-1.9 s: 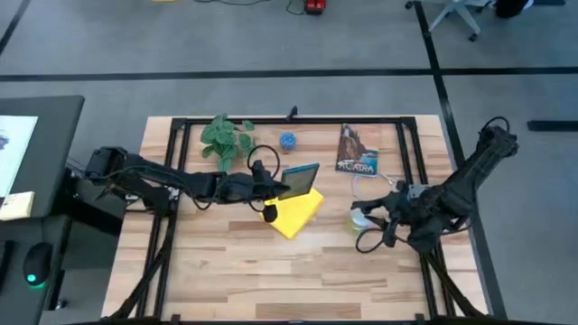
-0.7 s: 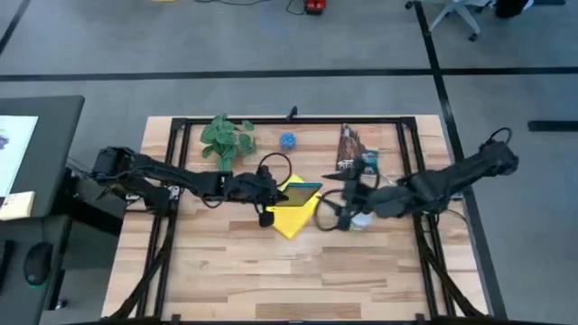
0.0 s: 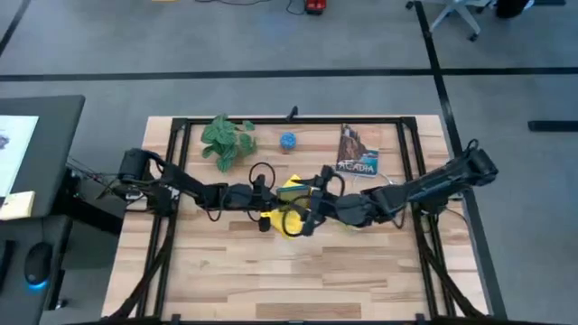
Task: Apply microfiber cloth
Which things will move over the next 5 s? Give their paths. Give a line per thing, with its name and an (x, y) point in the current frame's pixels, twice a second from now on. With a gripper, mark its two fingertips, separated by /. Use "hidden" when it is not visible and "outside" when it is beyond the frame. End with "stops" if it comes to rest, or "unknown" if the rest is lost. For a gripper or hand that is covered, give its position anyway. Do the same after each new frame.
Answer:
tablet in teal case: (290, 195) (289, 195) (278, 190) (266, 185) (256, 178) (246, 171) (239, 169) (239, 170) (241, 178) stops
yellow microfiber cloth: (291, 207) (289, 207) (281, 201) (272, 195) (267, 193) (263, 193) (260, 194) (265, 196) (278, 200) (259, 187) (243, 176)
left gripper: (285, 200)/(284, 204) (285, 200)/(284, 204) (274, 195)/(272, 199) (262, 189)/(261, 193) (252, 184)/(251, 188) (242, 179)/(241, 183) (235, 177)/(234, 181) (235, 178)/(234, 183) (238, 186)/(237, 190) stops
right gripper: (287, 203)/(292, 181) (270, 212)/(274, 190) (272, 211)/(276, 188) (275, 209)/(279, 186) (273, 209)/(277, 185) (268, 209)/(271, 185) (260, 204)/(263, 187) (261, 205)/(265, 192) (273, 201)/(274, 197) (258, 190)/(259, 185) (244, 179)/(245, 174)

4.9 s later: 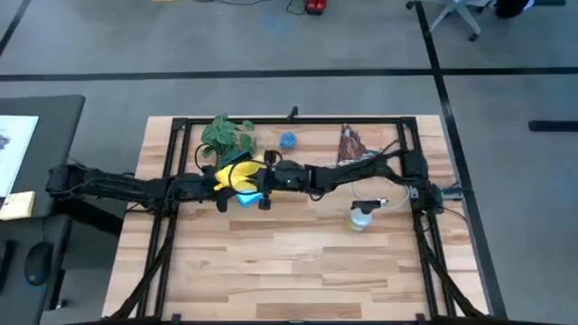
yellow microfiber cloth: (244, 176) (239, 173) (242, 179) (251, 187) (256, 196) (256, 193) (250, 180) (239, 169) (240, 170) (244, 165) (255, 176)
right gripper: (246, 181)/(247, 176) (237, 172)/(238, 167) (241, 181)/(242, 176) (246, 190)/(247, 185) (252, 199)/(253, 194) (250, 196)/(251, 192) (243, 184)/(243, 179) (237, 169)/(238, 164) (236, 170)/(237, 165) (239, 165)/(240, 161) (245, 179)/(246, 174)

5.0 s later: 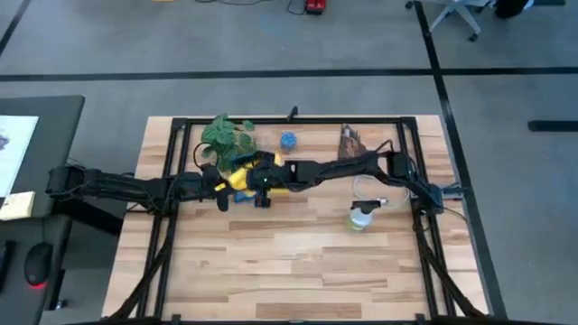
tablet in teal case: (245, 177) (249, 170) (247, 165) (247, 164) (246, 173) (243, 172) (244, 172) (247, 173) (248, 174) stops
yellow microfiber cloth: (255, 176) (255, 191) (254, 187) (265, 181) (263, 162) (242, 176) (247, 177) (265, 180) (256, 184) (248, 188) (254, 179)
right gripper: (245, 179)/(246, 174) (247, 193)/(247, 189) (246, 191)/(247, 186) (255, 187)/(256, 182) (253, 168)/(255, 163) (239, 179)/(240, 174) (242, 179)/(243, 174) (252, 182)/(253, 178) (248, 186)/(249, 181) (245, 189)/(245, 184) (251, 182)/(253, 178)

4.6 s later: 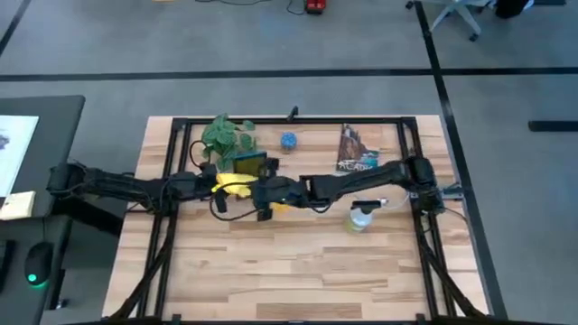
yellow microfiber cloth: (247, 189) (256, 176) (265, 164) (274, 152) (261, 159) (251, 169) (251, 187) (254, 202) (283, 188) (254, 191) (264, 193)
right gripper: (244, 190)/(245, 185) (253, 181)/(255, 176) (263, 172)/(265, 168) (272, 162)/(275, 159) (259, 167)/(262, 162) (250, 174)/(251, 169) (250, 190)/(252, 185) (253, 204)/(254, 200) (274, 192)/(275, 187) (256, 196)/(257, 191) (261, 197)/(262, 192)

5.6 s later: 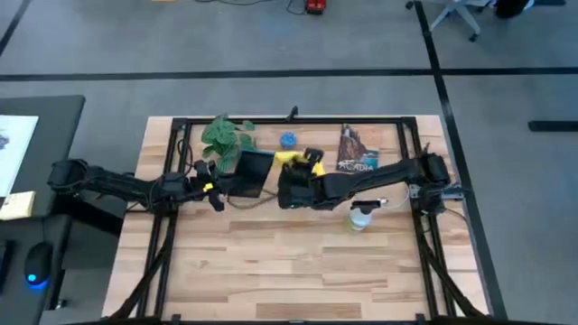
tablet in teal case: (251, 174) (251, 178) (252, 181) (252, 182) (251, 186) (253, 186) (256, 182) (258, 178) (258, 178) (258, 183) (258, 189)
yellow microfiber cloth: (299, 165) (287, 159) (276, 152) (269, 162) (268, 173) (294, 181) (300, 188) (294, 194) (295, 205) (297, 210) (297, 209)
right gripper: (291, 169)/(293, 165) (284, 162)/(286, 158) (277, 156)/(279, 151) (270, 163)/(272, 158) (262, 168)/(264, 163) (284, 179)/(285, 174) (289, 189)/(290, 184) (287, 197)/(288, 192) (288, 209)/(288, 196) (284, 201)/(285, 181) (276, 195)/(277, 178)

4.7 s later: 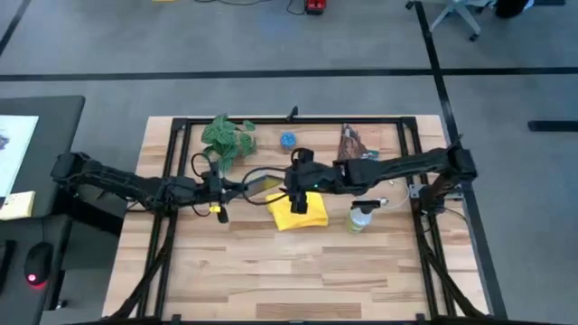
tablet in teal case: (258, 186) (258, 190) (259, 197) (262, 206) (266, 214) (263, 218) (261, 222) (260, 220) (259, 217) (257, 213) (255, 200)
left gripper: (248, 186)/(247, 190) (248, 191)/(247, 195) (251, 193)/(247, 198) (256, 193)/(245, 201) (261, 193)/(244, 203) (259, 199)/(248, 211) (258, 206)/(251, 220) (258, 206)/(253, 222) (259, 206)/(253, 222) (259, 206)/(253, 221) (253, 202)/(250, 209)
right gripper: (281, 192)/(283, 172) (272, 197)/(273, 182) (270, 204)/(270, 193) (271, 211)/(271, 202) (273, 218)/(273, 211) (271, 221)/(272, 214) (269, 225)/(270, 217) (267, 223)/(268, 214) (266, 219)/(266, 209) (268, 217)/(266, 203) (278, 215)/(275, 195)

